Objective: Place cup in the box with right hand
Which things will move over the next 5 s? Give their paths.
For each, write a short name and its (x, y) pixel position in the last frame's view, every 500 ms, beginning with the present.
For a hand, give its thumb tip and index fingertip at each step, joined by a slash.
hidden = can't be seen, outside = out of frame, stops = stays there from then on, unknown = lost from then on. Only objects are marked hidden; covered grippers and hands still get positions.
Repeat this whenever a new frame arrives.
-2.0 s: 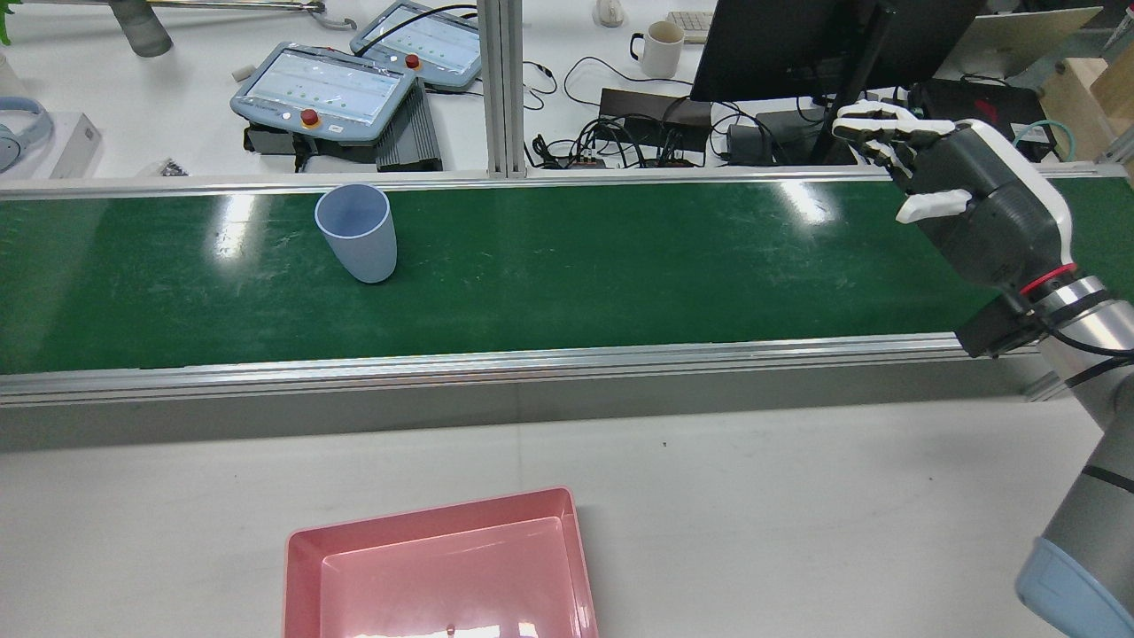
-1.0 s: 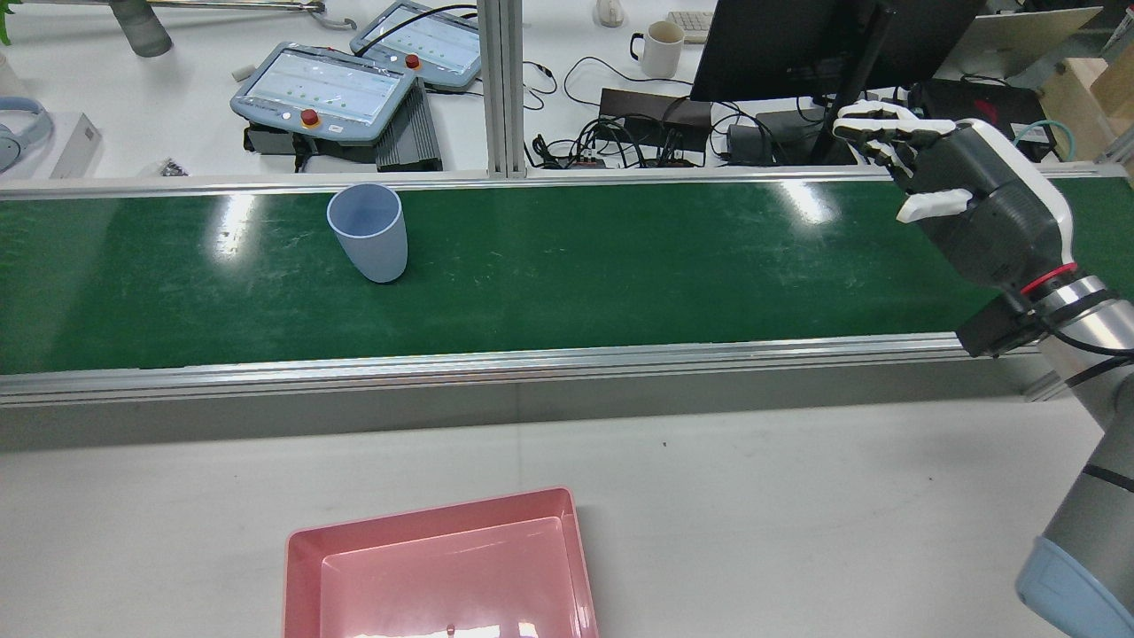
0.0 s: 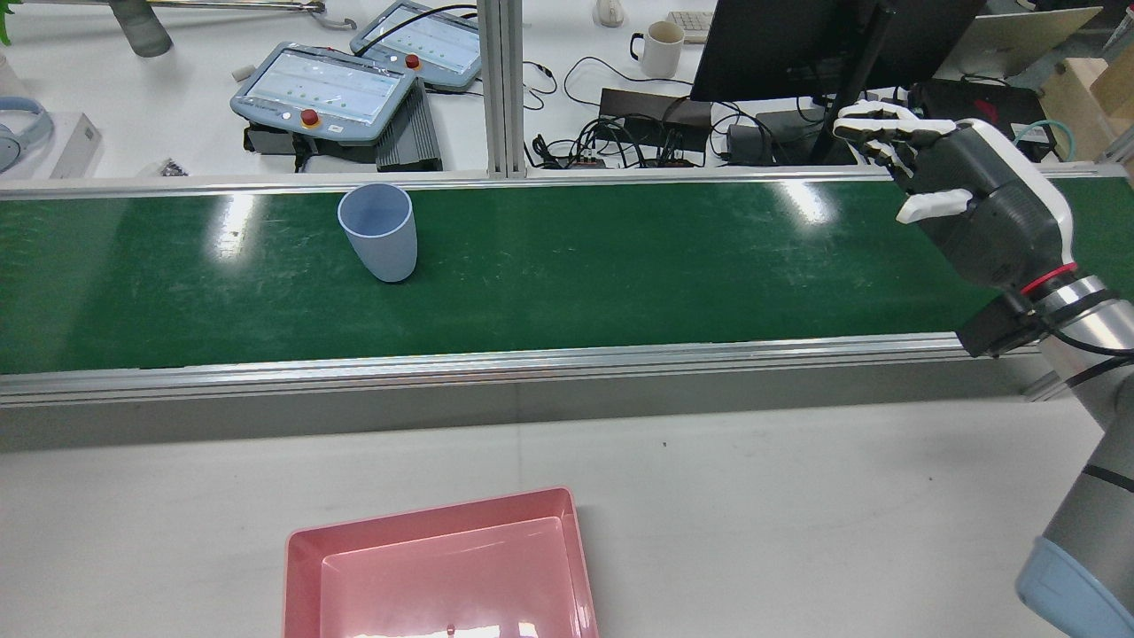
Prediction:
light blue plastic cup: (379, 232) (384, 231) (390, 230) (394, 230) (397, 230) (403, 230) (410, 230) (416, 230) (422, 230) (427, 230) (431, 230)
right robot hand: (898, 218)/(833, 128) (899, 217)/(834, 127) (900, 216)/(835, 126) (900, 216)/(835, 126) (900, 216)/(835, 126) (909, 209)/(843, 117) (992, 143)/(924, 41) (1033, 139)/(973, 38) (1074, 134)/(1022, 36) (1089, 131)/(1038, 34) (1091, 128)/(1038, 32)

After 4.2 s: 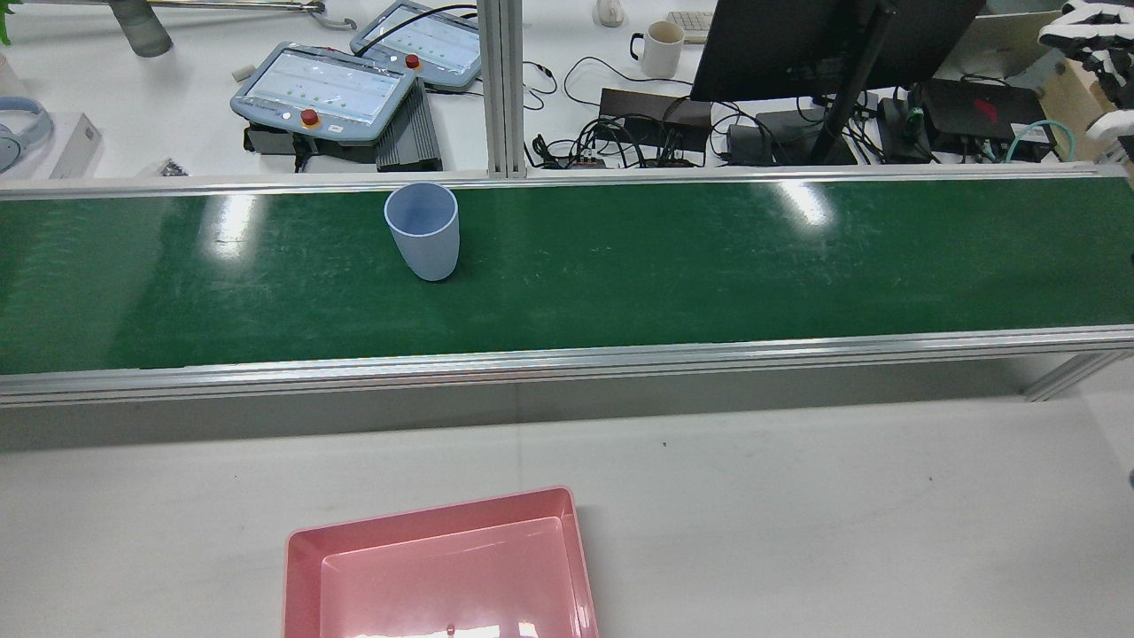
light blue plastic cup: (423, 230) (428, 230) (433, 230) (438, 230) (444, 230) (449, 229) (454, 229) (460, 229) (467, 229) stops
right robot hand: (1088, 133)/(1038, 35) (1090, 130)/(1038, 33) (1092, 128)/(1038, 31) (1087, 108)/(1047, 21) (1081, 84)/(1055, 4) (1082, 111)/(1033, 11) (1012, 137)/(976, 50) (920, 166)/(900, 99) (894, 173)/(877, 86) (869, 170)/(851, 87) (831, 168)/(812, 81)

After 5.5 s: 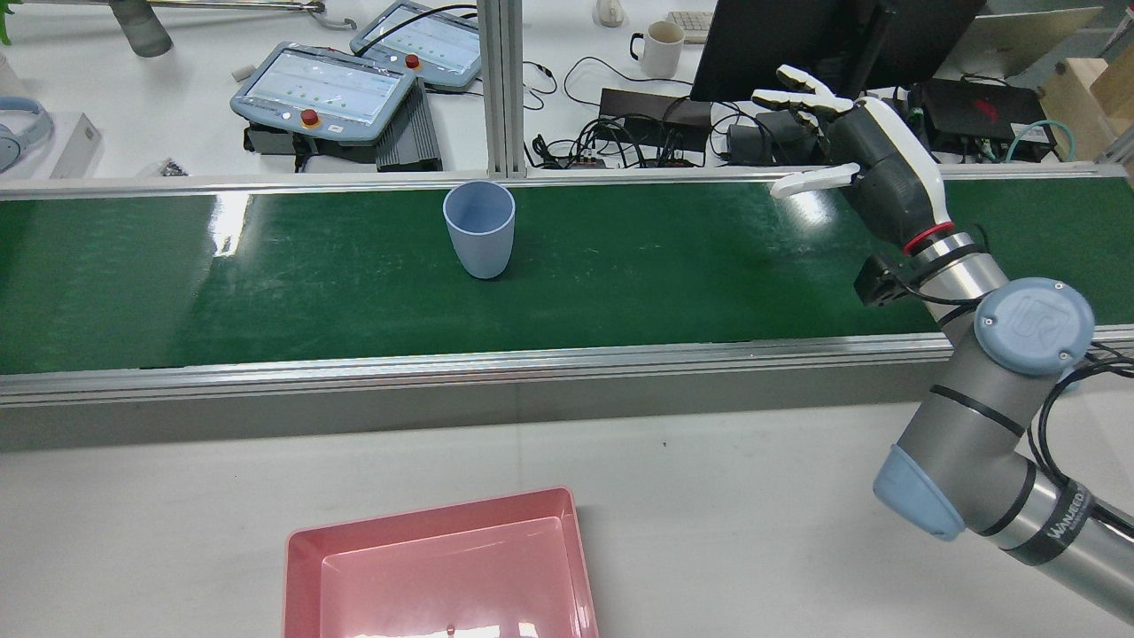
light blue plastic cup: (480, 229) (484, 229) (490, 228) (497, 227) (502, 227) (506, 227) (512, 227) (517, 227) (521, 227) (527, 227) (531, 227)
right robot hand: (771, 191)/(753, 97) (721, 204)/(705, 115) (669, 221)/(655, 133) (633, 230)/(621, 142) (620, 226)/(613, 143) (615, 240)/(605, 153) (615, 248)/(605, 159) (615, 253)/(606, 165) (607, 247)/(602, 163) (594, 238)/(594, 160) (572, 238)/(574, 160)

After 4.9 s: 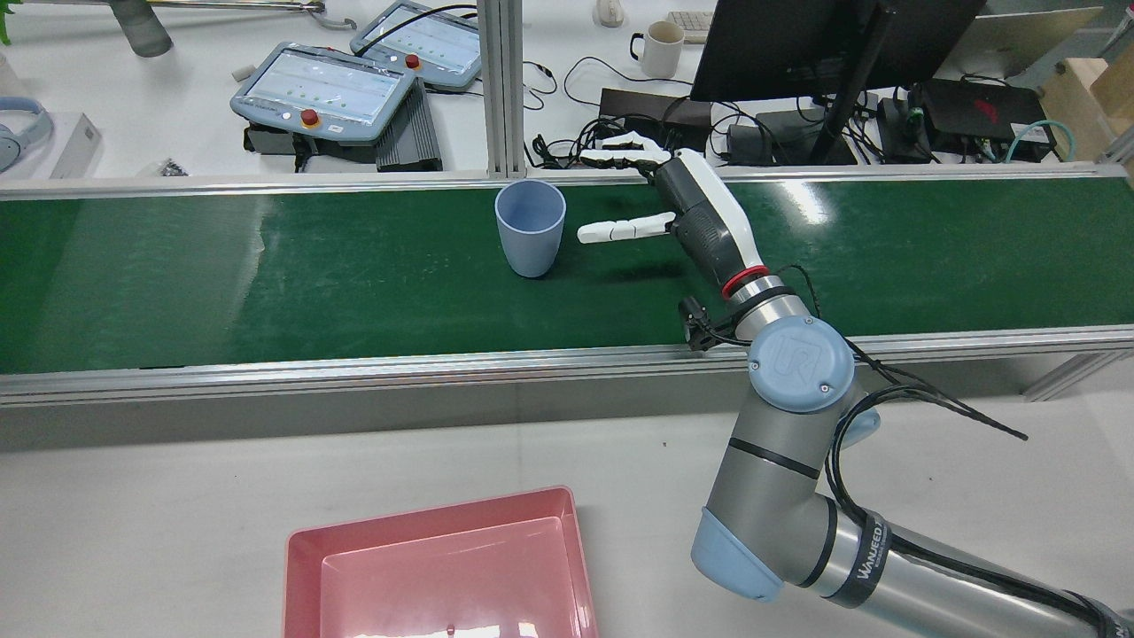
light blue plastic cup: (530, 227) (537, 227) (543, 227) (549, 227) (552, 227) (556, 227) (561, 227) (567, 227) (572, 226) stops
right robot hand: (578, 234)/(579, 156) (553, 254)/(553, 174) (549, 260)/(558, 182) (545, 268)/(566, 188) (545, 265)/(566, 187) (546, 260)/(565, 184) (546, 260)/(565, 184) (546, 259)/(565, 184) (547, 255)/(564, 183) stops

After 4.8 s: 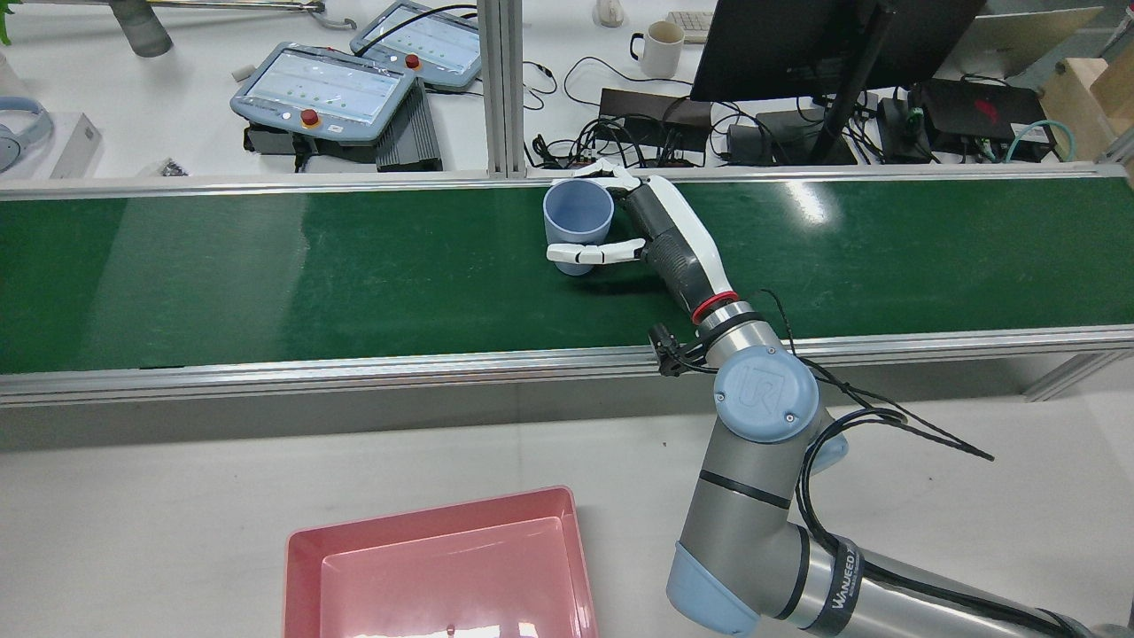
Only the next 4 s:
light blue plastic cup: (578, 225) (583, 225) (578, 225) (535, 357) (497, 480) (506, 493) (529, 563) (520, 560) (532, 566)
right robot hand: (547, 253)/(560, 183) (547, 253)/(551, 186) (540, 247)/(549, 185) (499, 393)/(490, 317) (461, 527)/(437, 439) (470, 540)/(445, 450) (505, 611)/(471, 441) (521, 592)/(481, 406) (779, 237)/(746, 144)

